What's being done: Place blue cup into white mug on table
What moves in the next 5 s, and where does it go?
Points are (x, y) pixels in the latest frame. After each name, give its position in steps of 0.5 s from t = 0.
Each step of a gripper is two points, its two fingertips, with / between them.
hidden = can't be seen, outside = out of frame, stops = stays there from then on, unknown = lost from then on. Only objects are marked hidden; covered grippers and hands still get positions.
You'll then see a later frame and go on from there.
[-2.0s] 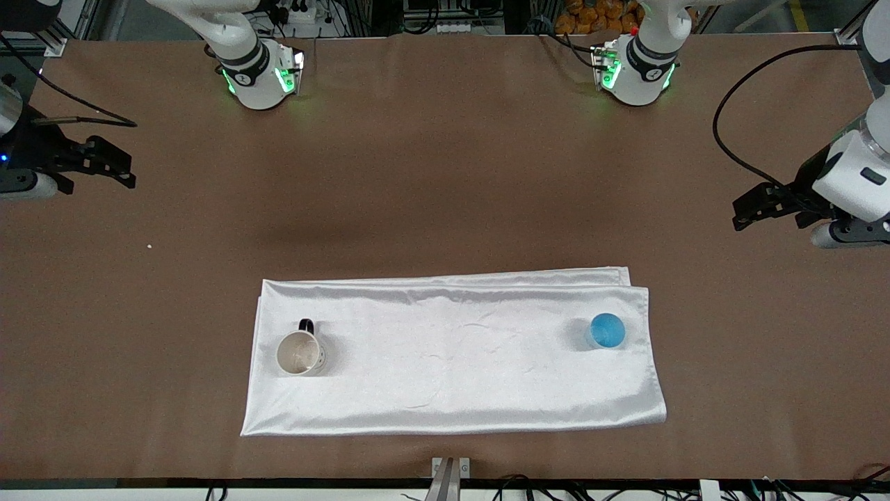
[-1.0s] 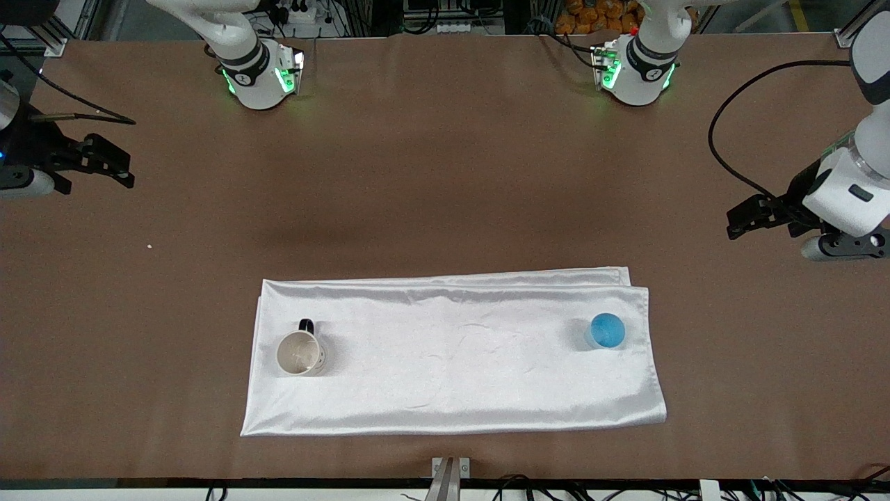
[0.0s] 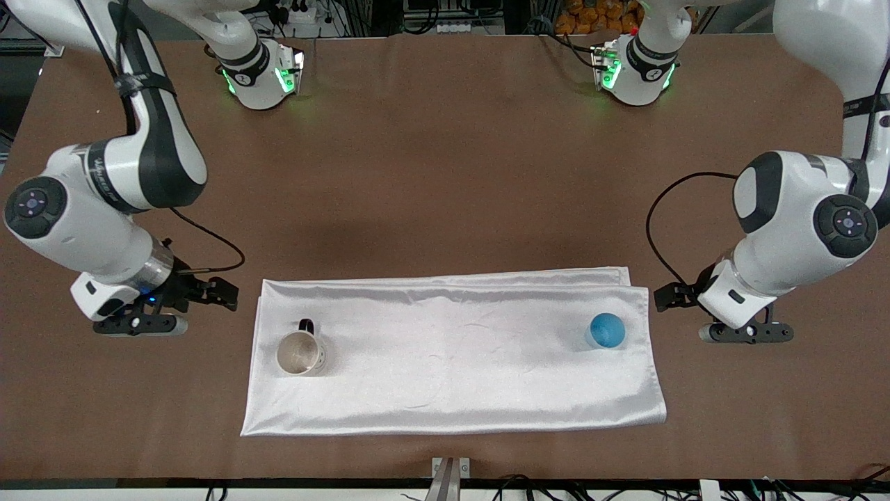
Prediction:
white mug with black handle: (300, 352) (300, 352) (300, 352) (300, 352) (300, 352) (293, 356) (289, 360) (286, 357) (278, 335) (282, 314) (314, 293)
blue cup: (606, 331) (606, 331) (606, 331) (606, 331) (610, 328) (609, 328) (616, 334) (625, 327) (631, 306) (634, 282) (615, 274)
robot's left gripper: (660, 309)/(705, 309) (630, 330)/(670, 330) (615, 329)/(655, 330) (610, 327)/(642, 327) (618, 328)/(627, 327) (622, 331)/(624, 331) (631, 337)/(633, 337) (641, 332)/(643, 332) (649, 307)/(651, 307) (649, 282)/(651, 282) (631, 272)/(633, 272)
robot's right gripper: (188, 307)/(233, 306) (241, 316)/(279, 326) (273, 318)/(308, 331) (288, 323)/(321, 336) (293, 327)/(325, 340) (296, 333)/(320, 349) (307, 341)/(311, 344) (303, 336)/(306, 338) (285, 308)/(289, 309) (279, 288)/(284, 288) (273, 265)/(278, 265)

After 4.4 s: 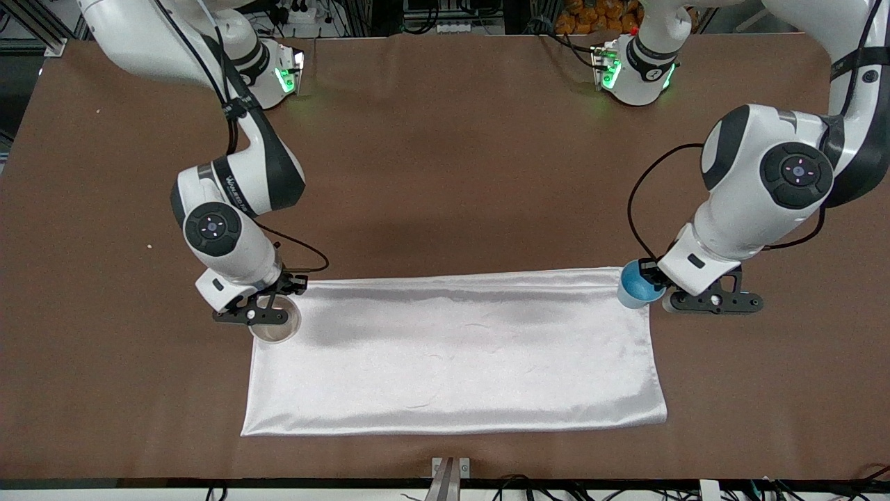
white mug with black handle: (275, 319) (308, 297) (340, 276) (377, 257) (417, 239) (442, 229) stops
blue cup: (638, 284) (619, 276) (600, 268) (594, 266) (595, 267) (597, 269) (597, 269) (574, 261) (547, 251) (501, 234) (458, 218)
robot's left gripper: (657, 287)/(659, 287) (633, 273)/(635, 273) (613, 267)/(615, 267) (612, 269)/(614, 269) (613, 270)/(615, 270) (614, 271)/(616, 271) (613, 271)/(615, 271) (602, 267)/(604, 267) (568, 253)/(570, 253) (519, 230)/(521, 230) (477, 214)/(478, 214)
robot's right gripper: (281, 292)/(286, 292) (271, 267)/(275, 267) (325, 256)/(329, 256) (412, 214)/(416, 214) (436, 203)/(440, 203) (454, 209)/(457, 210) (446, 209)/(468, 215) (443, 202)/(479, 214) (400, 240)/(439, 254) (273, 300)/(315, 309) (214, 312)/(257, 316)

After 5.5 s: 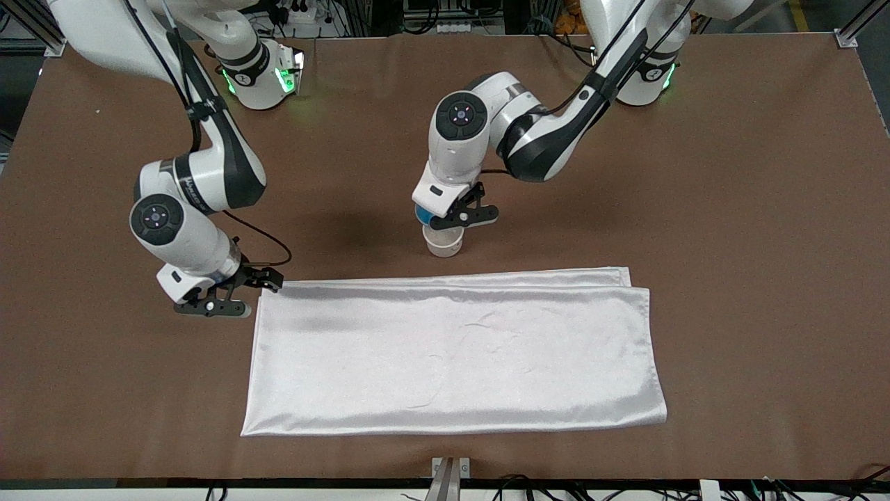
blue cup: (432, 212) (438, 221) (443, 227) stops
robot's left gripper: (448, 210)/(449, 209) (451, 214)/(453, 213) (453, 219)/(457, 219) (438, 227)/(469, 221) (465, 221)/(510, 211) (572, 224)/(626, 220) (657, 239)/(713, 236) (688, 238)/(744, 234) (723, 238)/(781, 233) (746, 235)/(805, 230) (745, 233)/(804, 228)
robot's right gripper: (233, 286)/(273, 288) (210, 249)/(254, 250) (184, 219)/(233, 218) (163, 198)/(216, 194) (105, 195)/(164, 185) (105, 199)/(163, 189) (83, 198)/(141, 190) (59, 193)/(118, 188) (57, 194)/(117, 189) (52, 193)/(112, 190) (50, 191)/(109, 192)

